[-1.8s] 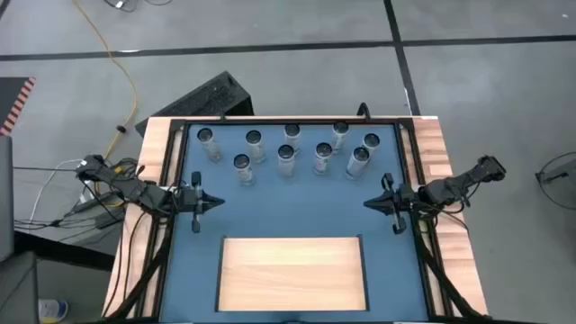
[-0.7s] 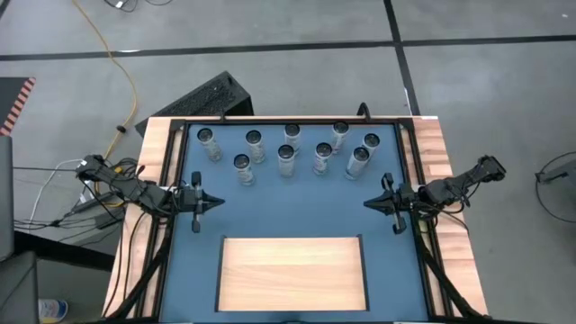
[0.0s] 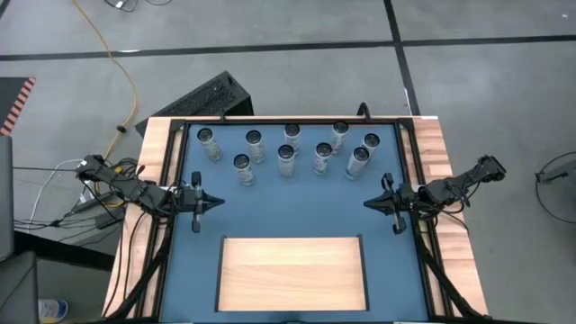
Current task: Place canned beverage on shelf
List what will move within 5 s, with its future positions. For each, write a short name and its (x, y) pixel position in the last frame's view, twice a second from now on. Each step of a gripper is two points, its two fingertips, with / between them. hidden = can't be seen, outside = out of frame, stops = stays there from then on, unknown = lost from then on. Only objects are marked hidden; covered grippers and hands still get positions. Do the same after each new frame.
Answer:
robot's left gripper: (225, 202)/(225, 202) (225, 202)/(225, 202) (225, 201)/(225, 201) (222, 186)/(222, 186) (214, 170)/(214, 171) (189, 145)/(191, 150) (172, 123)/(178, 132) (182, 127)/(188, 139) (197, 153)/(201, 166) (196, 145)/(201, 159) (194, 140)/(200, 153)
robot's right gripper: (364, 204)/(364, 204) (364, 204)/(364, 204) (372, 193)/(372, 193) (373, 189)/(373, 189) (376, 177)/(376, 177) (386, 159)/(390, 148) (384, 131)/(399, 119) (364, 148)/(378, 136) (361, 160)/(373, 147) (358, 158)/(367, 143) (360, 150)/(370, 136)

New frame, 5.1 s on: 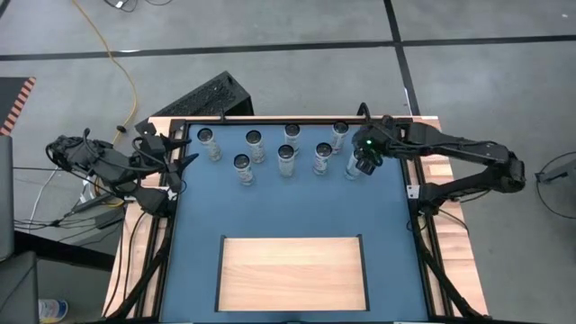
white beverage can with dark lid: (357, 163) (357, 163) (357, 163) (357, 163) (357, 163) (357, 163) (357, 163) (357, 163) (357, 163) (353, 162) (342, 161)
robot's right gripper: (359, 151)/(368, 137) (355, 157)/(362, 142) (353, 136)/(359, 120) (356, 147)/(362, 131) (354, 158)/(359, 143) (356, 163)/(360, 143) (356, 161)/(362, 140) (354, 167)/(358, 146) (357, 168)/(360, 153) (353, 166)/(356, 154) (345, 165)/(348, 152)

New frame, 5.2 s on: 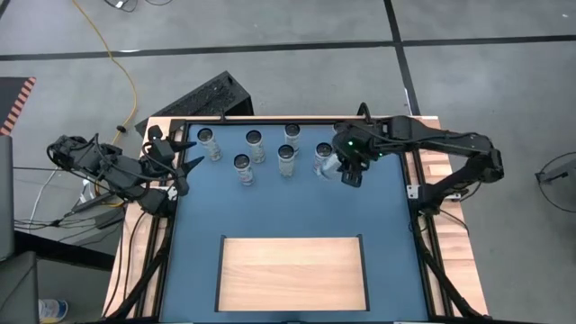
white beverage can with dark lid: (337, 161) (304, 182) (271, 203) (286, 221) (320, 234) (286, 232) (274, 231) (267, 231) (264, 231) (262, 233) (260, 227)
robot's left gripper: (199, 144)/(206, 157) (201, 148)/(207, 161) (231, 176)/(233, 192) (247, 191)/(244, 210) (248, 191)/(245, 211) (260, 200)/(254, 218) (266, 205)/(257, 222) (267, 218)/(254, 233) (271, 223)/(257, 237) (272, 224)/(257, 238) (275, 220)/(258, 238)
robot's right gripper: (338, 167)/(341, 153) (305, 187)/(305, 170) (282, 207)/(278, 189) (296, 224)/(291, 206) (328, 237)/(326, 219) (295, 238)/(288, 220) (284, 228)/(276, 210) (279, 228)/(271, 211) (276, 228)/(268, 211) (275, 226)/(266, 208) (274, 223)/(265, 206)

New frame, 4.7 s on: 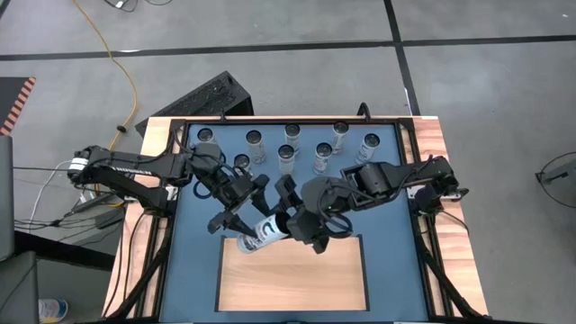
white beverage can with dark lid: (262, 233) (258, 223) (259, 223) (259, 223) (259, 218) (259, 210) (255, 210) (248, 224) (240, 237) (236, 253) (234, 268)
robot's left gripper: (273, 224)/(257, 239) (275, 220)/(258, 238) (274, 222)/(260, 237) (274, 220)/(260, 236) (279, 207)/(271, 225) (277, 199)/(274, 219) (252, 203)/(256, 223) (242, 219)/(248, 239) (245, 228)/(250, 248) (238, 248)/(239, 272) (241, 258)/(243, 280)
robot's right gripper: (275, 227)/(266, 210) (273, 222)/(264, 205) (273, 223)/(264, 206) (273, 226)/(263, 204) (279, 214)/(271, 192) (279, 208)/(274, 185) (285, 201)/(286, 178) (285, 206)/(286, 183) (283, 213)/(284, 189) (283, 216)/(284, 192) (285, 226)/(285, 202)

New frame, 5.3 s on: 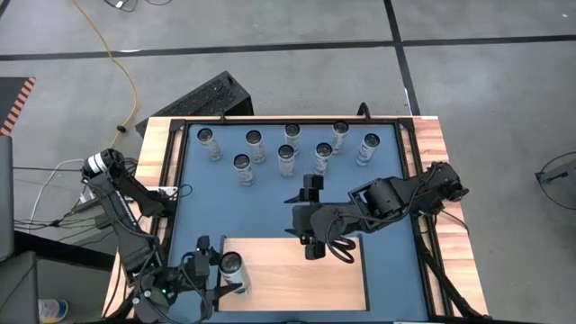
white beverage can with dark lid: (235, 274) (232, 273) (230, 273) (236, 277) (234, 282) stops
robot's left gripper: (241, 264)/(243, 287) (237, 262)/(237, 286) (238, 264)/(238, 287) (242, 271)/(243, 294) (241, 275)/(240, 298) (240, 280)/(238, 303) (241, 274)/(239, 304) (237, 276)/(235, 306) (230, 273)/(230, 304) (230, 272)/(230, 302) (230, 268)/(232, 298)

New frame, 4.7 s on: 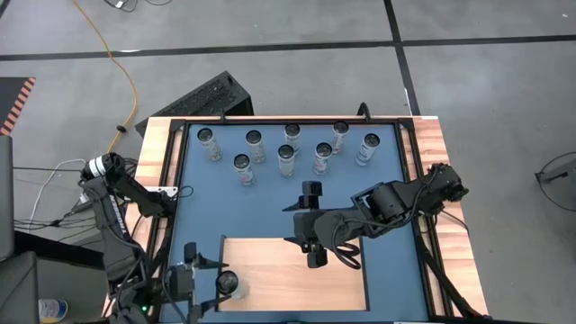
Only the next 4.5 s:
robot's left gripper: (231, 269)/(232, 299) (231, 269)/(232, 299) (230, 267)/(232, 298) (229, 267)/(231, 298) (227, 261)/(232, 291) (223, 252)/(231, 282) (215, 247)/(225, 276) (210, 229)/(218, 259) (200, 195)/(201, 219) (217, 226)/(218, 251)
robot's right gripper: (284, 236)/(284, 211) (284, 237)/(284, 211) (264, 257)/(263, 231) (240, 271)/(244, 246) (247, 285)/(251, 258) (246, 287)/(249, 260) (241, 282)/(246, 257) (241, 284)/(246, 258) (241, 289)/(246, 262) (237, 281)/(242, 256)

